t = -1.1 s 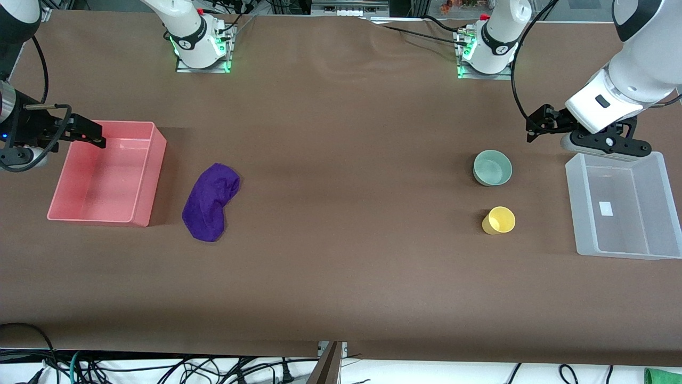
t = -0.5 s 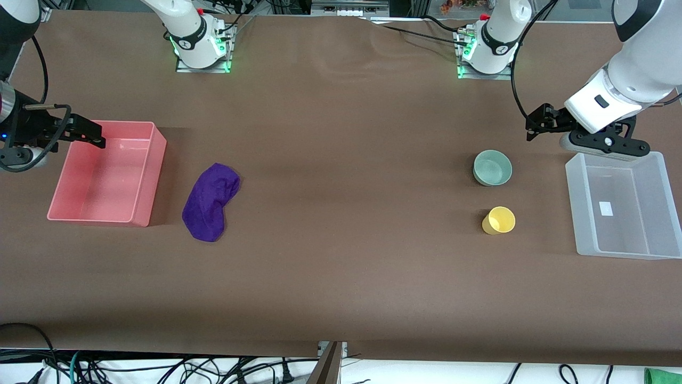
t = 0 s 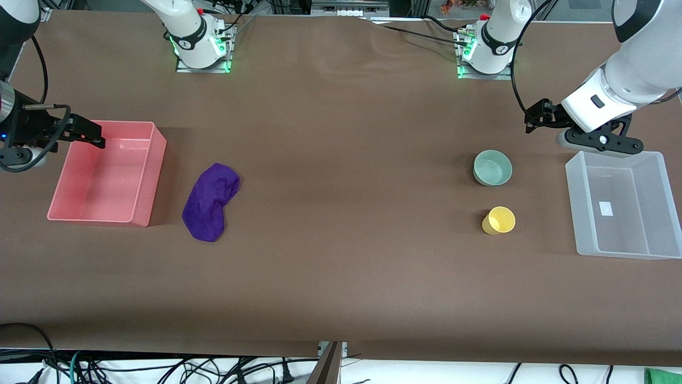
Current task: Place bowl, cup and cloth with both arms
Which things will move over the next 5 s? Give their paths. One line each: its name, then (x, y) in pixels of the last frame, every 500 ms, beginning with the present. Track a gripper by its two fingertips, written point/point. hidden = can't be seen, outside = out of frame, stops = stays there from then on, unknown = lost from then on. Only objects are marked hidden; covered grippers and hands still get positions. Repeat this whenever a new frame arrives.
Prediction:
green bowl: (492, 167) (492, 167) (492, 167) (492, 167) (492, 167) (492, 167) (492, 167) (504, 162) (551, 167) (609, 176) (619, 193)
purple cloth: (210, 202) (210, 202) (210, 202) (210, 202) (210, 202) (210, 202) (210, 202) (210, 202) (203, 198) (194, 194) (127, 172)
robot's left gripper: (528, 129)/(568, 137) (530, 127)/(570, 134) (530, 126)/(570, 133) (533, 131)/(570, 142) (517, 152)/(547, 166) (496, 162)/(517, 181) (499, 173)/(510, 186) (506, 179)/(507, 180) (576, 175)/(577, 176) (635, 193)/(636, 194) (627, 199)/(633, 211)
robot's right gripper: (58, 148)/(101, 144) (58, 148)/(101, 144) (58, 148)/(101, 144) (58, 148)/(101, 144) (66, 147)/(108, 143) (126, 172)/(160, 170) (179, 191)/(208, 191) (193, 195)/(221, 194) (208, 197)/(218, 197) (197, 195)/(199, 195) (109, 169)/(111, 169)

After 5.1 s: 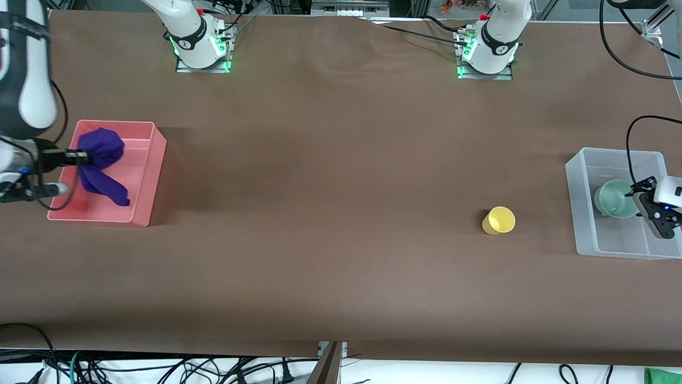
yellow cup: (499, 221) (499, 221) (499, 221) (498, 221) (497, 220) (561, 200) (621, 186) stops
purple cloth: (101, 163) (96, 158) (111, 166) (117, 173) stops
robot's left gripper: (627, 196)/(637, 214) (593, 201)/(613, 227) (520, 224)/(543, 247) (494, 222)/(510, 238) (503, 228)/(504, 229) (558, 215)/(559, 216) (628, 197)/(629, 198) (635, 194)/(638, 202) (616, 184)/(627, 214) (545, 186)/(572, 210) (537, 164)/(578, 175)
robot's right gripper: (88, 161)/(90, 161) (84, 158)/(86, 158) (98, 160)/(102, 160) (72, 165)/(100, 163) (53, 156)/(92, 149) (55, 150)/(99, 142) (34, 148)/(79, 141) (32, 146)/(75, 140) (40, 147)/(83, 142) (45, 148)/(89, 142) (46, 148)/(89, 142)

